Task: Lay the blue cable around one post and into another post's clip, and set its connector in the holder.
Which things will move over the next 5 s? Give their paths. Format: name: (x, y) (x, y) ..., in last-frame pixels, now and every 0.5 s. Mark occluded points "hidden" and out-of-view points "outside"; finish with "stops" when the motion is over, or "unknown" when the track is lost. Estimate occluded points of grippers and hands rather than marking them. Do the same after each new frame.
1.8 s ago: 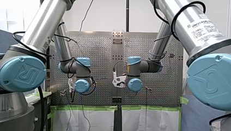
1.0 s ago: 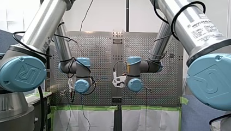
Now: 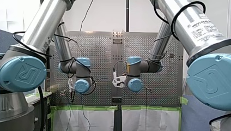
blue cable: (86, 98) (86, 98) (86, 98) (86, 98) (86, 99) (85, 100) (83, 102) (80, 103) (80, 102) (80, 97) (78, 91)
robot's left gripper: (91, 80) (91, 80) (91, 80) (91, 80) (91, 80) (91, 80) (89, 83) (82, 85) (83, 80) (82, 72) (78, 67)
robot's right gripper: (125, 78) (125, 78) (125, 78) (125, 78) (125, 78) (119, 86) (119, 87) (119, 87) (116, 89) (117, 75) (125, 60)

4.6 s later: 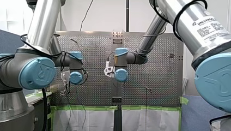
blue cable: (80, 95) (78, 89) (77, 84) (75, 79) (74, 74) (72, 72) (71, 72) (69, 71) (69, 73) (69, 75) (70, 77)
robot's left gripper: (81, 71) (78, 64) (77, 55) (74, 44) (69, 32) (69, 32) (65, 29) (63, 27) (62, 32) (62, 38) (63, 42)
robot's right gripper: (119, 71) (126, 57) (120, 42) (115, 35) (112, 31) (111, 27) (109, 28) (106, 28) (105, 32) (105, 37) (108, 38)

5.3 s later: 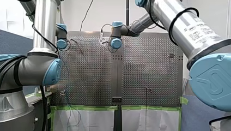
blue cable: (71, 77) (73, 77) (74, 76) (74, 76) (76, 75) (78, 74) (81, 73) (85, 72) (87, 70) (89, 69) (90, 69)
robot's left gripper: (65, 43) (68, 46) (68, 47) (67, 49) (69, 48) stops
robot's right gripper: (110, 41) (116, 42) (118, 44) (119, 45) (124, 51) (128, 56) (137, 65) (143, 81) (149, 91) (157, 105) (165, 107)

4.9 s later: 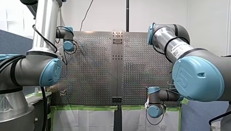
blue cable: (90, 69) (91, 69) (91, 68) (93, 68) (94, 69) (94, 71) (93, 72) (92, 73) (91, 74) (90, 76) (90, 76)
robot's left gripper: (71, 48) (71, 48) (71, 48) (71, 48) (71, 48) (71, 48) (71, 48) (70, 49) (69, 52) (69, 50) (71, 49)
robot's right gripper: (163, 108) (165, 104) (161, 104) (168, 107) (171, 105) (168, 112) (164, 111) (163, 110) (159, 110) (155, 110) (154, 110)

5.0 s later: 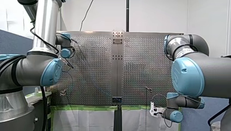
robot's left gripper: (71, 49) (71, 48) (69, 49) (59, 47) (57, 38) (62, 23) (71, 13) (77, 17) (76, 23) (70, 28) (71, 31)
robot's right gripper: (154, 110) (154, 110) (154, 110) (153, 110) (152, 111) (154, 111) (159, 109) stops

